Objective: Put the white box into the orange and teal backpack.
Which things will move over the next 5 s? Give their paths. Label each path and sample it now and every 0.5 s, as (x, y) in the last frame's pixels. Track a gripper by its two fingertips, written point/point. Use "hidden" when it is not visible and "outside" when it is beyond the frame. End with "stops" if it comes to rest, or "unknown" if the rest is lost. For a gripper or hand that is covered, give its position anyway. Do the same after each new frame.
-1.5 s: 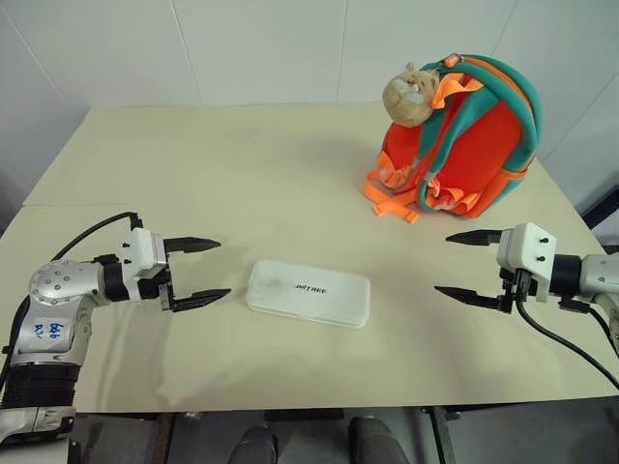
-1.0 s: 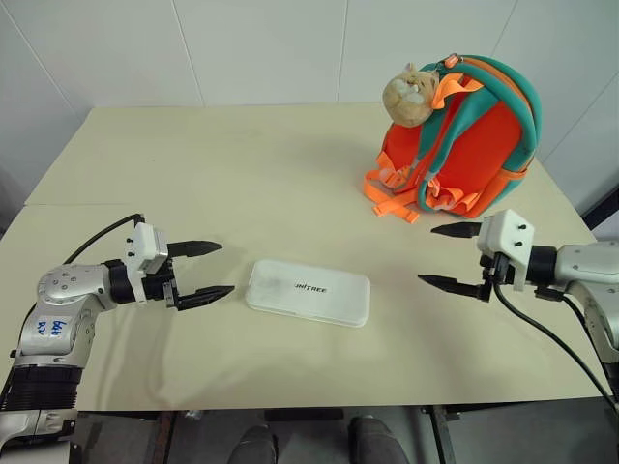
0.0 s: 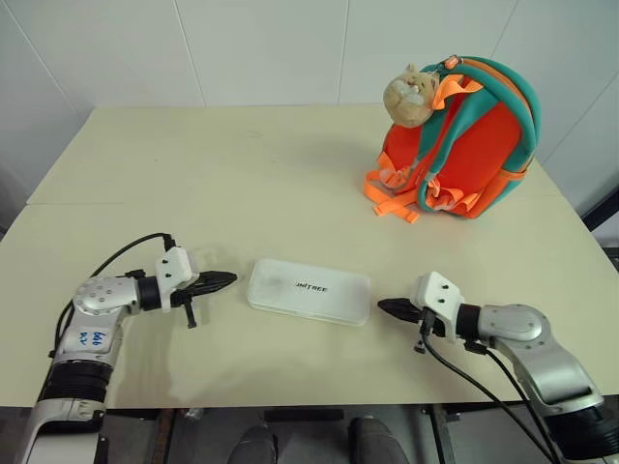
white plastic box: (309, 293) (317, 291) (325, 289) (325, 289) (325, 289) (319, 289) (309, 286) (306, 276) (288, 264) (282, 259) (247, 222)
orange and teal backpack: (462, 139) (462, 139) (462, 139) (462, 139) (462, 139) (462, 139) (462, 139) (462, 139) (465, 138) (459, 137) (421, 157)
tan plush keychain: (411, 97) (411, 97) (411, 97) (411, 97) (411, 97) (411, 97) (411, 97) (411, 97) (413, 95) (404, 93) (368, 123)
left gripper: (237, 276)/(237, 278) (251, 283)/(251, 287) (264, 291)/(264, 295) (235, 277)/(247, 287) (245, 270)/(239, 276) (273, 281)/(262, 290) (284, 275)/(273, 284) (281, 267)/(271, 276) (264, 257)/(256, 266) (259, 255)/(252, 264) (224, 226)/(217, 236)
right gripper: (377, 303)/(377, 305) (381, 294)/(382, 298) (385, 286)/(386, 291) (396, 268)/(387, 293) (384, 274)/(369, 301) (377, 280)/(361, 306) (370, 275)/(353, 301) (375, 267)/(357, 291) (441, 169)/(409, 186) (426, 140)/(394, 152) (395, 167)/(375, 175)

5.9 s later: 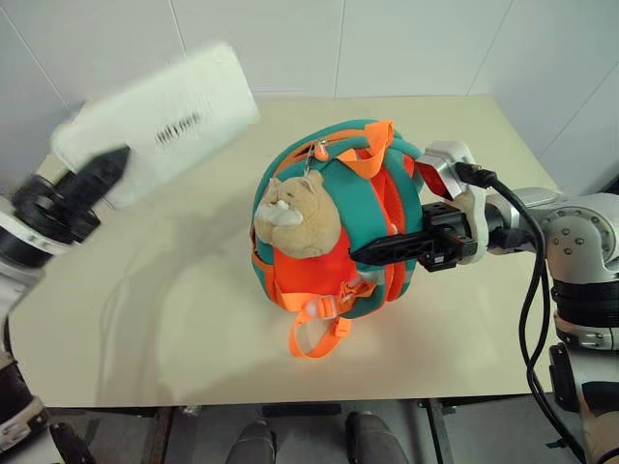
white plastic box: (158, 126) (164, 131) (182, 211) (277, 217) hidden hidden hidden hidden hidden hidden hidden
tan plush keychain: (298, 217) (305, 222) (312, 232) (313, 231) (296, 236) (283, 240) (298, 232) (302, 209) (215, 232) (206, 253) (223, 270)
left gripper: (130, 146)/(127, 162) (123, 145)/(119, 161) (144, 219)/(139, 216) (254, 224)/(250, 216) (310, 229)/(306, 217) (290, 246)/(284, 211) (288, 259)/(279, 204) (296, 233)/(286, 195) (201, 247)/(194, 222) (191, 268)/(182, 240) (207, 288)/(196, 253)
right gripper: (356, 246)/(349, 256) (352, 246)/(344, 254) (356, 247)/(348, 255) (352, 248)/(345, 256) (347, 249)/(339, 257) (345, 249)/(337, 257) (345, 247)/(337, 254) (344, 244)/(336, 251) (339, 249)/(331, 257) (368, 245)/(357, 261) (407, 239)/(392, 266)

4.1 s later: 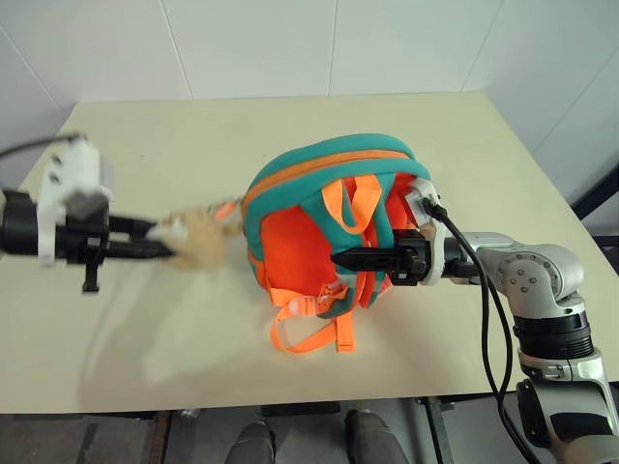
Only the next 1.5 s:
tan plush keychain: (193, 239) (210, 256) (226, 273) (239, 287)
left gripper: (177, 252)/(170, 229) (194, 272)/(184, 242) (211, 292)/(199, 255) (222, 305)/(207, 264)
right gripper: (338, 250)/(330, 258) (376, 244)/(364, 262) (414, 238)/(399, 266) (458, 230)/(439, 267)

